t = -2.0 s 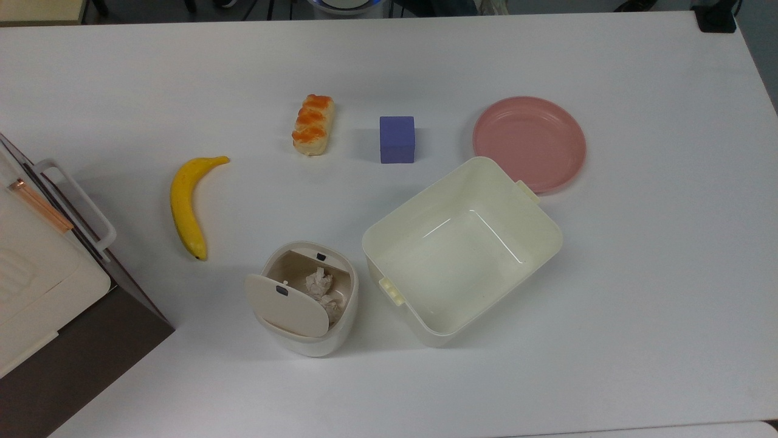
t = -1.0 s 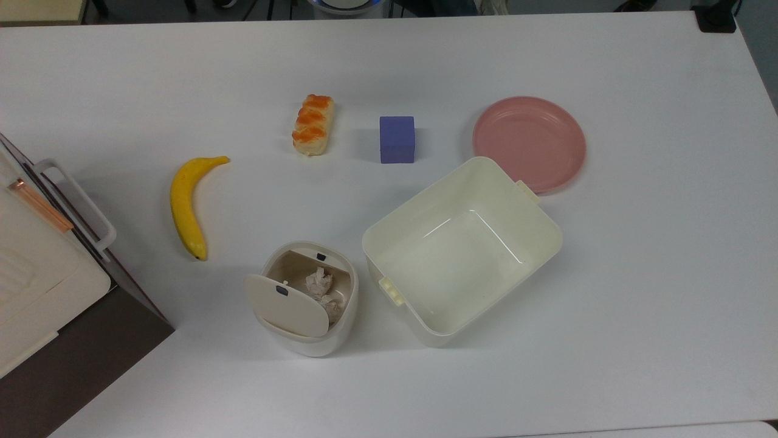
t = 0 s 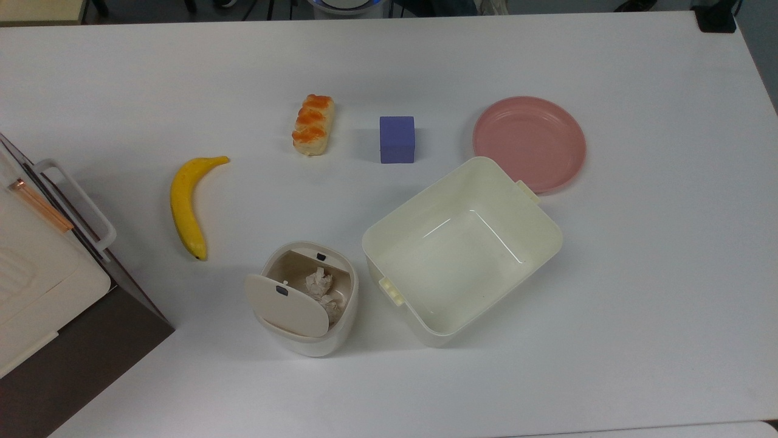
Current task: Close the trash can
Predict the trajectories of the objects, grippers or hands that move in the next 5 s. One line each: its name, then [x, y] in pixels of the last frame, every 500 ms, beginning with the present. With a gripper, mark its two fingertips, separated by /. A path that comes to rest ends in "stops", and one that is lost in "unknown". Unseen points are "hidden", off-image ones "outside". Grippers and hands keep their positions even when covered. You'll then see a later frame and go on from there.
gripper: outside/[294, 4] outside/[294, 5] outside/[294, 5] [239, 3]/[304, 12] [273, 84]/[292, 86] [298, 208]/[299, 208] [302, 255]/[303, 255] [284, 299]/[285, 299] [284, 309]/[284, 309] [289, 310]/[290, 310] [283, 302]/[283, 303]

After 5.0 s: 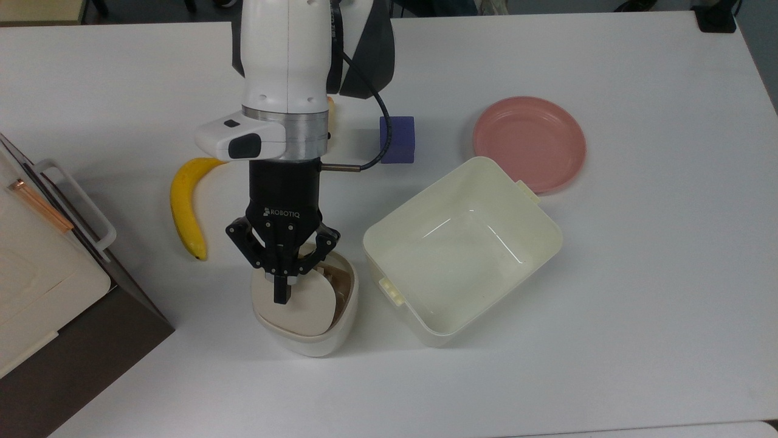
small white trash can: [305, 298] [305, 298] [305, 298] [306, 299] [312, 299] [329, 299] [334, 299] [327, 298] stops
gripper: [282, 302]/[283, 302] [283, 277]/[283, 278] [289, 273]/[289, 274] [296, 271]/[297, 271] [300, 271]/[301, 271] [331, 271]/[332, 271] [333, 271]/[334, 271] [311, 270]/[311, 270] [295, 214]/[296, 214] [300, 100]/[300, 100] [276, 10]/[295, 11]

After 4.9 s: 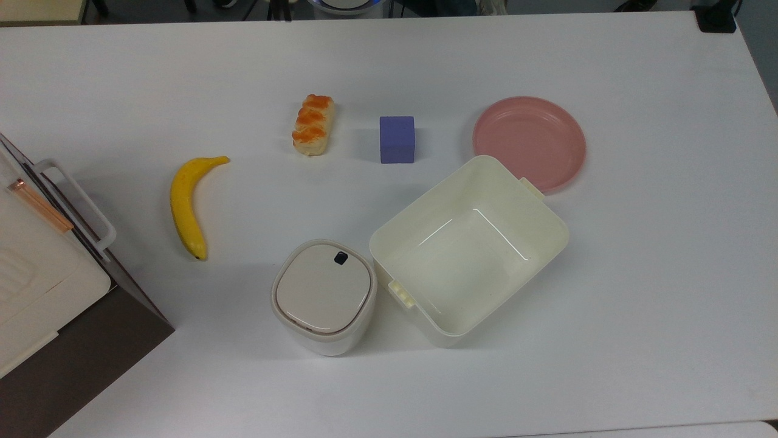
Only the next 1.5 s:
gripper: [280, 18]/[290, 18] outside/[321, 2] [228, 17]/[302, 23] [238, 5]/[307, 9]

